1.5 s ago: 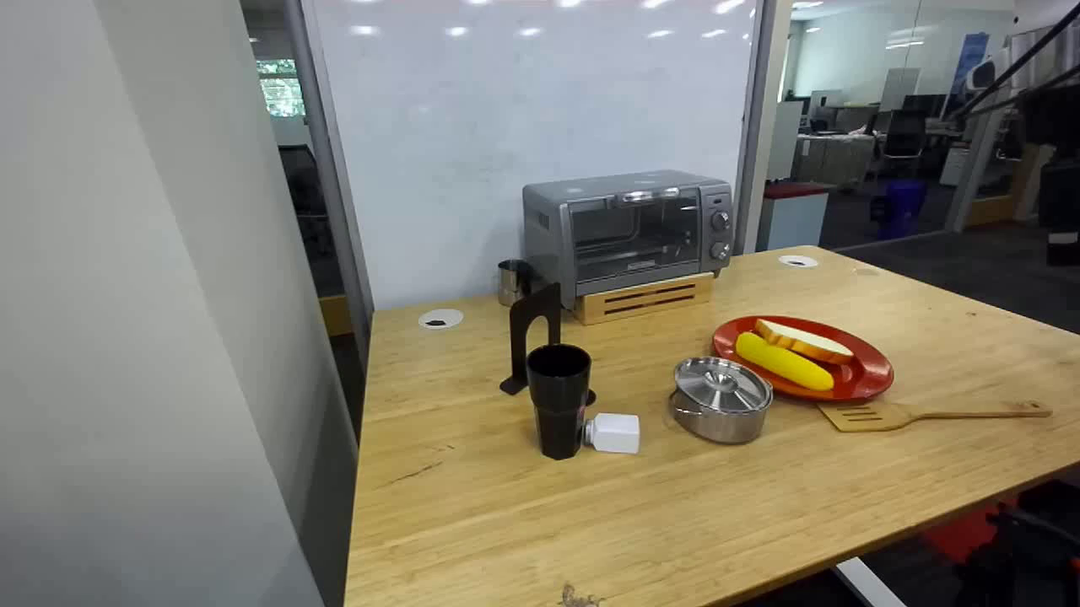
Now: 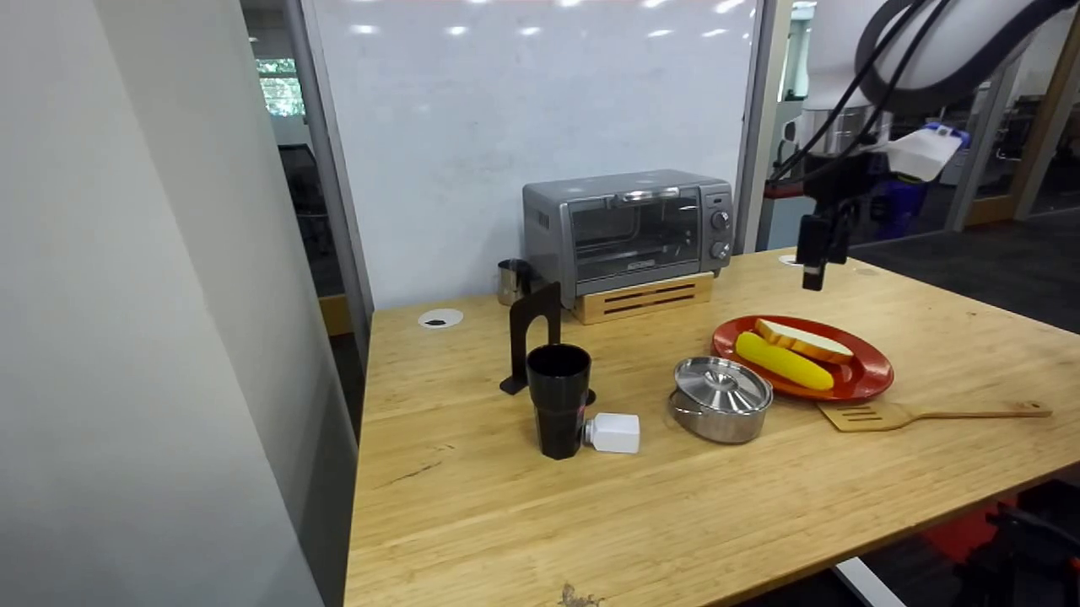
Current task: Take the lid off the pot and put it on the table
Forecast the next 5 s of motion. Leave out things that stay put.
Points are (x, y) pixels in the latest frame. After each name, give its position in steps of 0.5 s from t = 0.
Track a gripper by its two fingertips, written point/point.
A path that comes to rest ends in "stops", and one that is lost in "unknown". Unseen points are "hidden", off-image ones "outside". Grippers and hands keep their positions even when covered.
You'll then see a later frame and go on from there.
silver metal pot lid: (722, 384) (722, 384) (722, 384) (722, 384) (723, 385) (723, 387) (726, 389) (737, 385) (769, 337) (848, 230) (908, 200)
gripper: (833, 262)/(813, 287) (757, 304)/(737, 328) (734, 333)/(715, 360) (721, 345)/(702, 375) (722, 355)/(700, 384) (719, 366)/(698, 391) (713, 376)/(705, 385) (718, 377)/(717, 378) (749, 325)/(748, 326) (823, 211)/(822, 211) (901, 186)/(900, 187)

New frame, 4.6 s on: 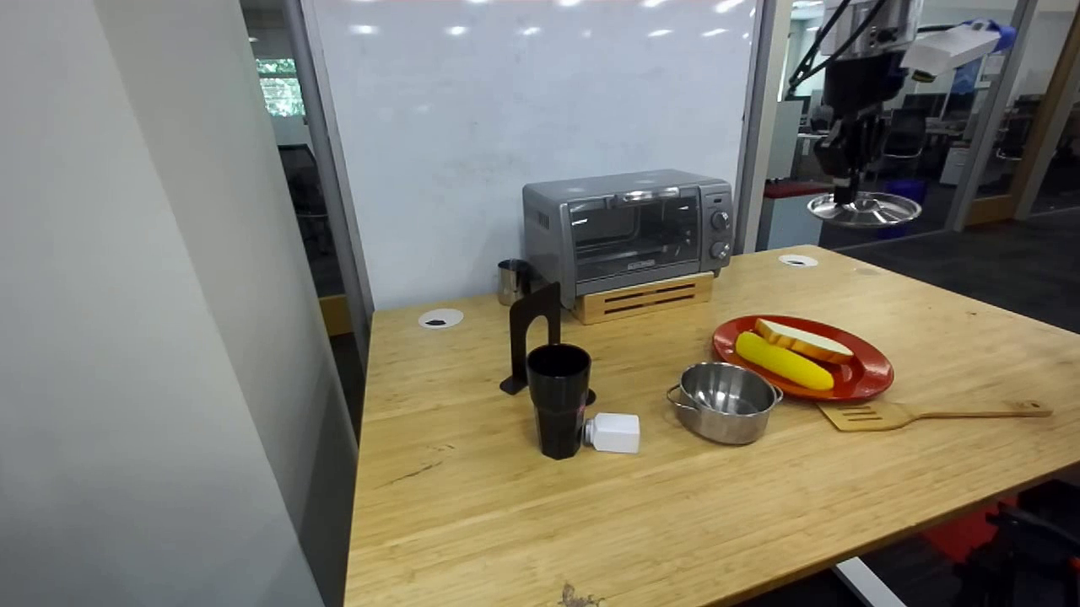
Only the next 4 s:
silver metal pot lid: (864, 209) (919, 198) (906, 246) (899, 288) (896, 327) (894, 339) stops
gripper: (843, 201)/(842, 201) (909, 187)/(907, 188) (901, 232)/(899, 232) (890, 296)/(889, 296) (890, 321)/(889, 321) (890, 323)/(883, 323) (867, 284)/(838, 292) (842, 229)/(801, 243) (843, 247)/(794, 270)

